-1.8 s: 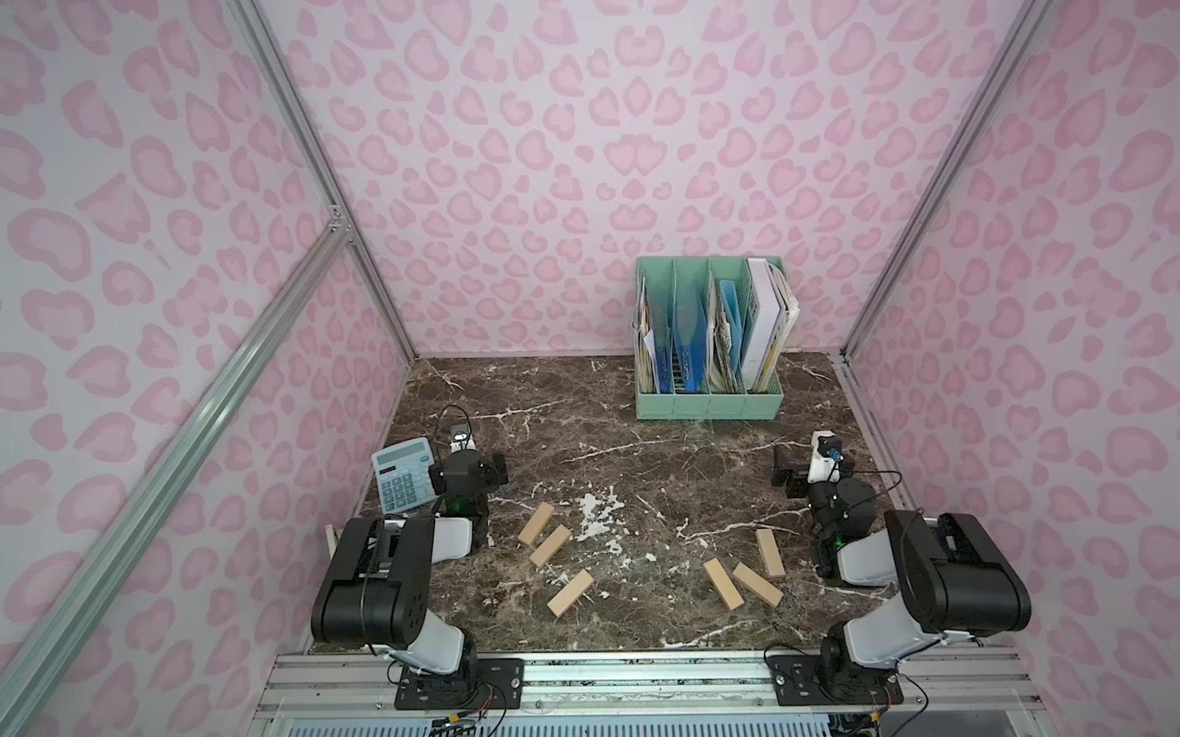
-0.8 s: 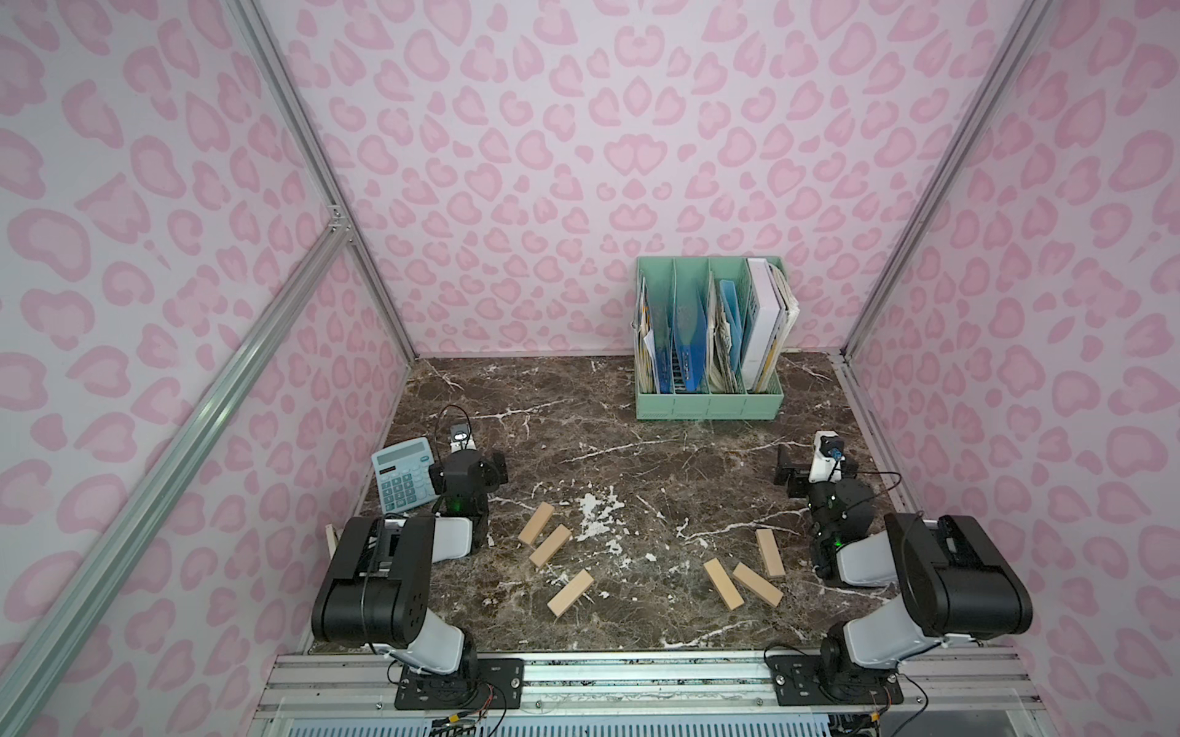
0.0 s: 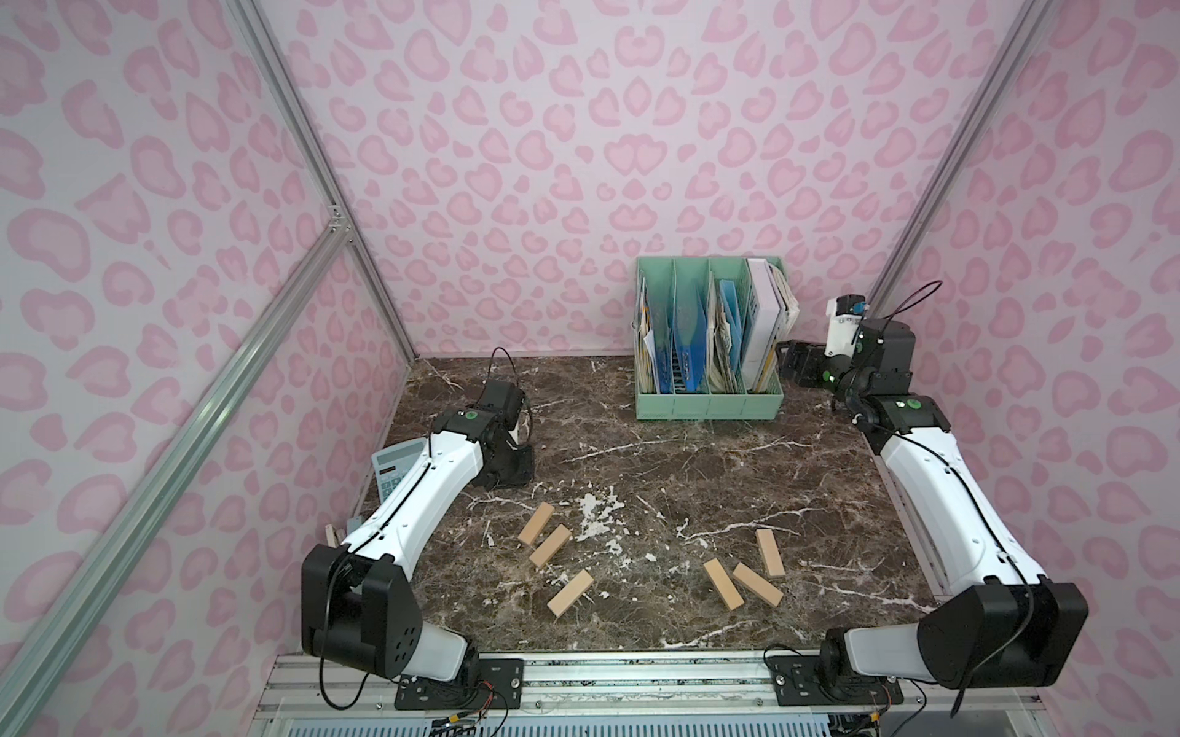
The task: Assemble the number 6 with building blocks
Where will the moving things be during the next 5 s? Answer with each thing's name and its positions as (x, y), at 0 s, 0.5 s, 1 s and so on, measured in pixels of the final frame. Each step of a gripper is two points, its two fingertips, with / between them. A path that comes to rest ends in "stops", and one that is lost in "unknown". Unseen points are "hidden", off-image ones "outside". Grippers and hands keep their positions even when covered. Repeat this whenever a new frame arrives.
wooden block: (537, 523) (537, 523) (537, 523) (537, 524) (538, 525) (582, 507) (622, 495) (651, 496) (662, 503) stops
robot's left gripper: (508, 481)/(524, 479) (528, 511)/(544, 512) (529, 519)/(545, 521) (528, 522)/(546, 525) (534, 524)/(546, 527) (572, 506)/(582, 512) (615, 490)/(623, 499) (655, 494)/(662, 504) (662, 493)/(666, 504) (662, 498)/(667, 514) (659, 453)/(669, 473)
robot's right gripper: (777, 343)/(819, 350) (770, 373)/(807, 381) (778, 372)/(816, 380) (777, 373)/(815, 380) (779, 375)/(817, 381) (774, 400)/(811, 409) (773, 409)/(810, 419) (770, 416)/(806, 425) (769, 424)/(805, 434) (767, 425)/(801, 436) (760, 430)/(799, 440)

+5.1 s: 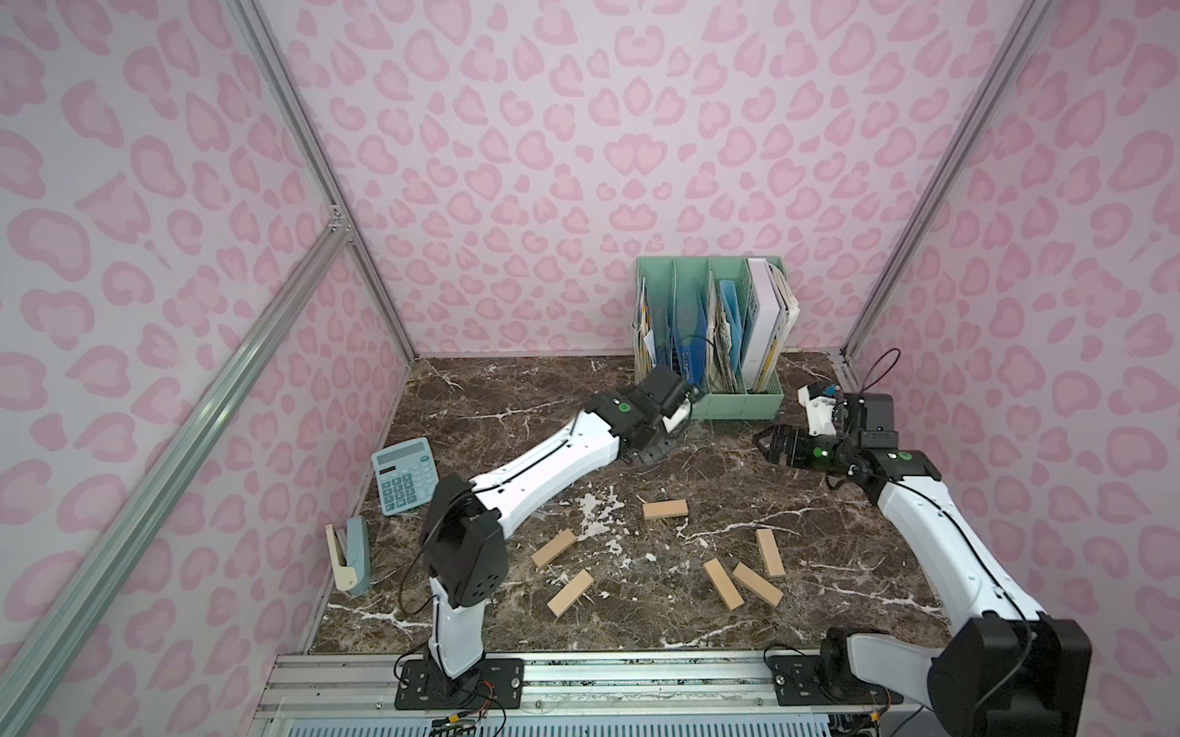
wooden block: (553, 547) (553, 547) (553, 547) (553, 547) (553, 547) (553, 547) (553, 547) (552, 546) (577, 533) (607, 529) (621, 528)
robot's left gripper: (642, 421)/(657, 440) (522, 493)/(552, 493) (534, 518)/(562, 514) (522, 540)/(549, 533) (521, 539)/(548, 531) (551, 531)/(579, 537) (550, 535)/(571, 550) (550, 541)/(557, 545) (573, 535)/(582, 539) (611, 523)/(622, 525) (619, 521)/(630, 522)
robot's right gripper: (751, 438)/(789, 445) (706, 480)/(710, 480) (670, 523)/(673, 523) (656, 521)/(659, 521) (653, 517)/(655, 516) (656, 491)/(687, 486) (691, 482)/(721, 482) (691, 478)/(721, 478) (695, 475)/(725, 475) (706, 470)/(735, 471) (711, 468)/(740, 469)

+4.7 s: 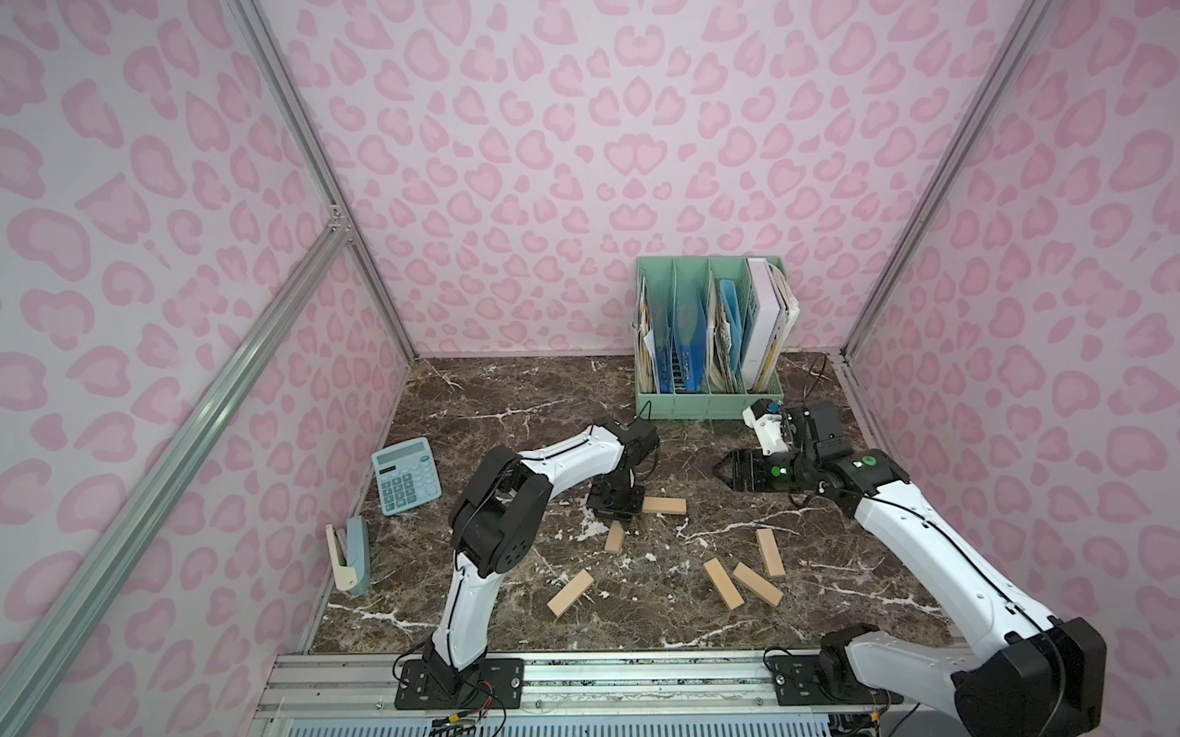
wooden block: (618, 532) (624, 524) (627, 520) stops

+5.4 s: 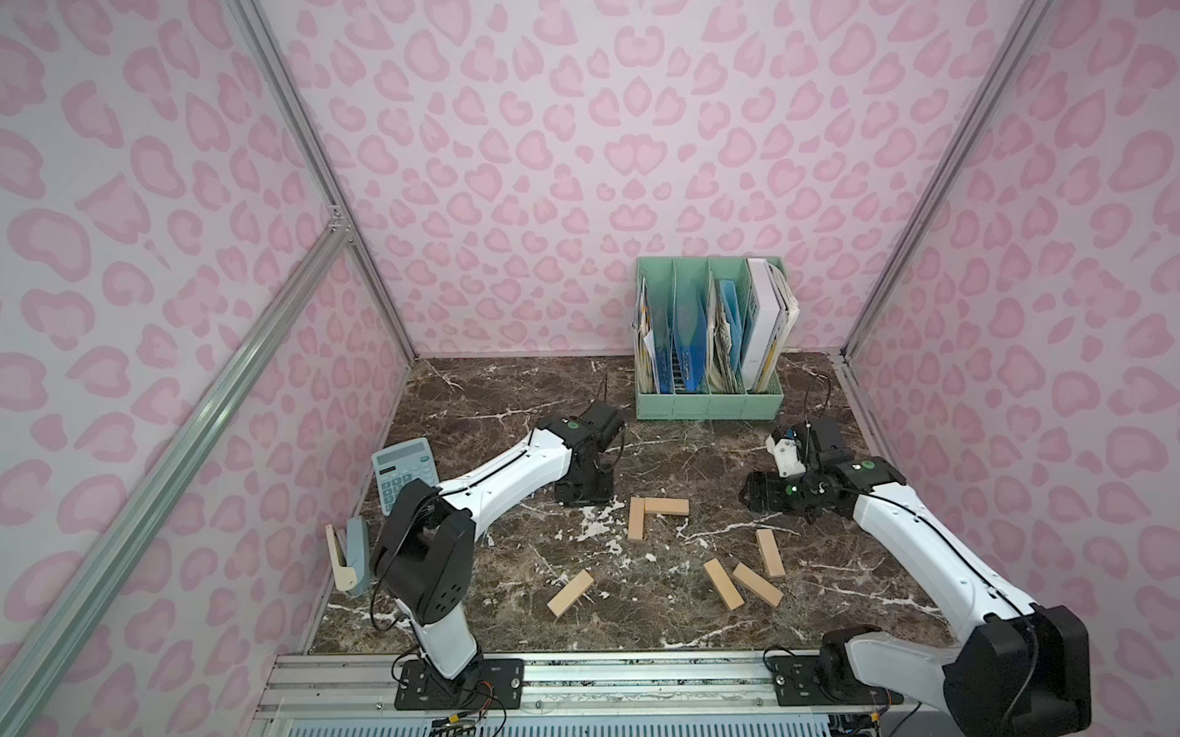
wooden block: (769, 553) (765, 550) (760, 547) (718, 538) (671, 537) (652, 545) hidden hidden hidden hidden hidden
robot's left gripper: (584, 503)/(602, 502) (565, 497)/(584, 495) (568, 497)/(586, 495) (565, 500)/(582, 499) (556, 501)/(573, 499) (551, 507)/(567, 505) stops
robot's right gripper: (739, 496)/(776, 500) (747, 540)/(782, 548) (758, 553)/(776, 558) (708, 537)/(721, 538) (658, 535)/(670, 530) (654, 551)/(662, 539) (671, 581)/(672, 566) (667, 562)/(667, 547) (665, 558)/(666, 544) stops

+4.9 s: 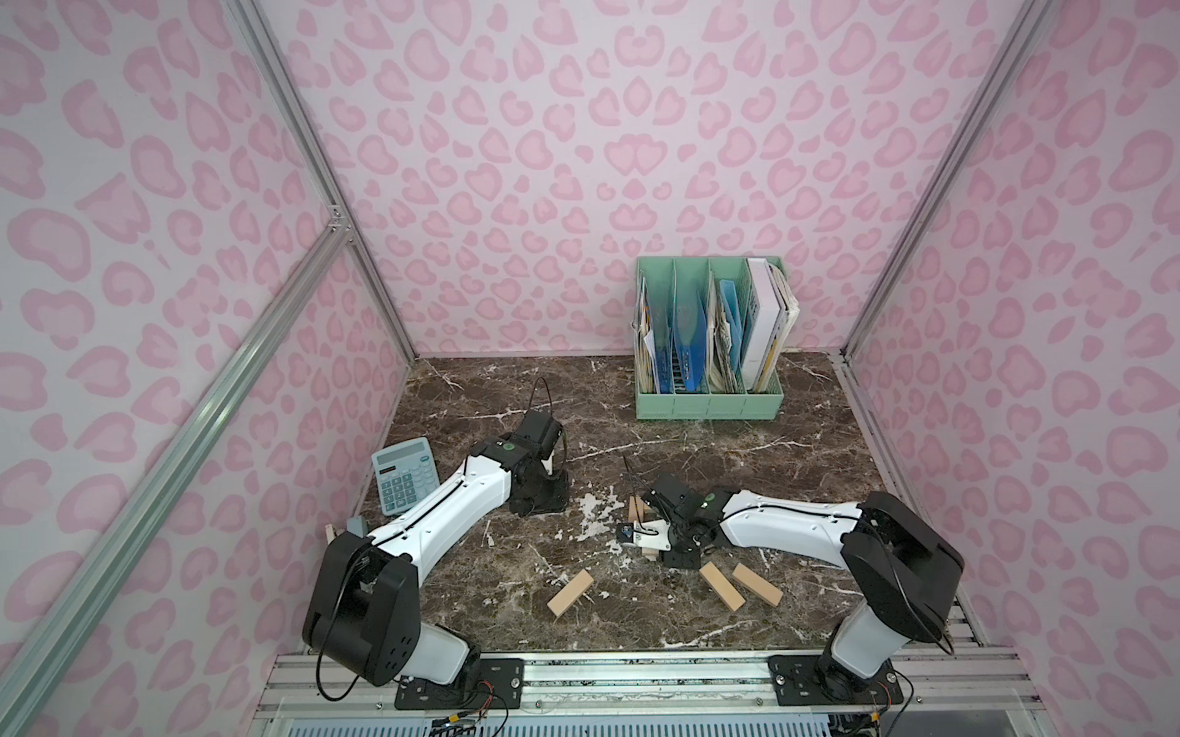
robot's left gripper: (548, 506)/(564, 503) (547, 509)/(563, 506) (544, 507)/(561, 504) (553, 562)/(571, 561) stops
robot's right gripper: (665, 557)/(666, 538) (667, 558)/(669, 535) (663, 493)/(674, 470) (679, 544)/(698, 528) (705, 598)/(729, 589) (711, 599)/(736, 590) (720, 588)/(728, 585) (708, 593)/(718, 589) (715, 593)/(726, 589) (701, 589)/(721, 584) (695, 588)/(716, 585)

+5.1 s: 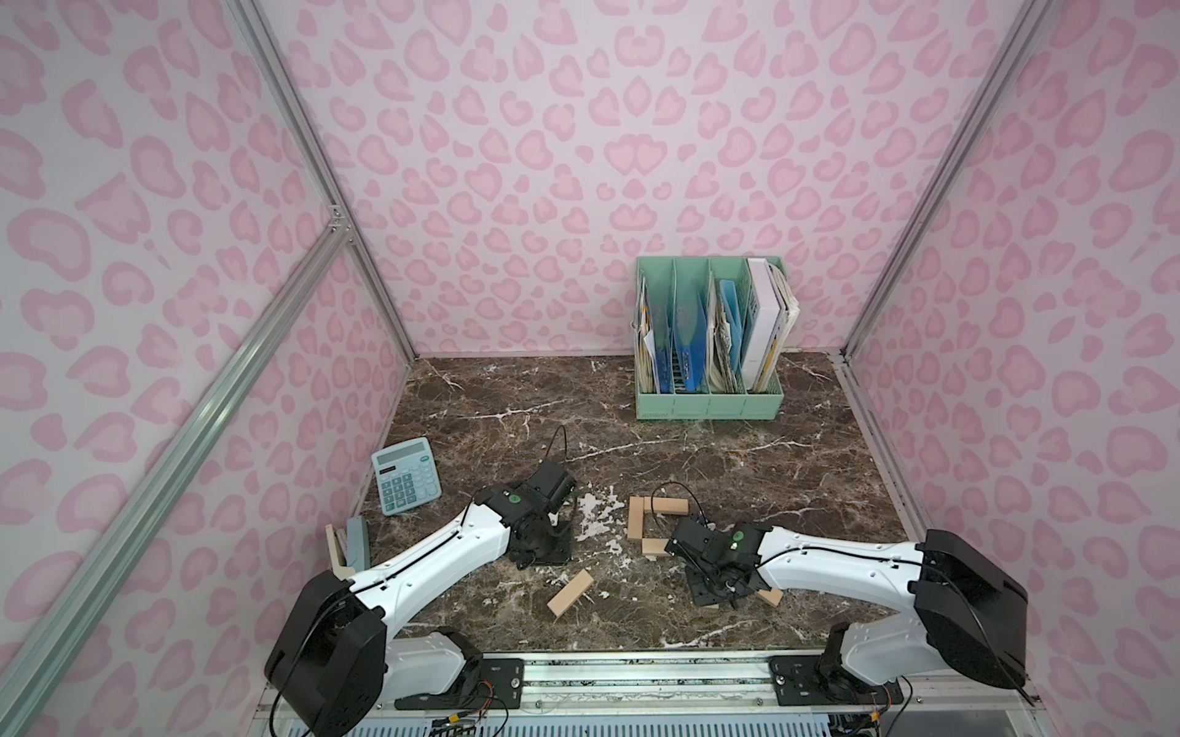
robot's right gripper: (697, 588)/(717, 585) (696, 590)/(711, 588) (688, 592)/(703, 589) (686, 593)/(700, 590) (676, 583)/(696, 580) (721, 586)/(725, 586) (711, 588)/(715, 588) (704, 580)/(708, 579) (700, 576)/(705, 576) (698, 573)/(703, 573) (710, 588)/(713, 588)

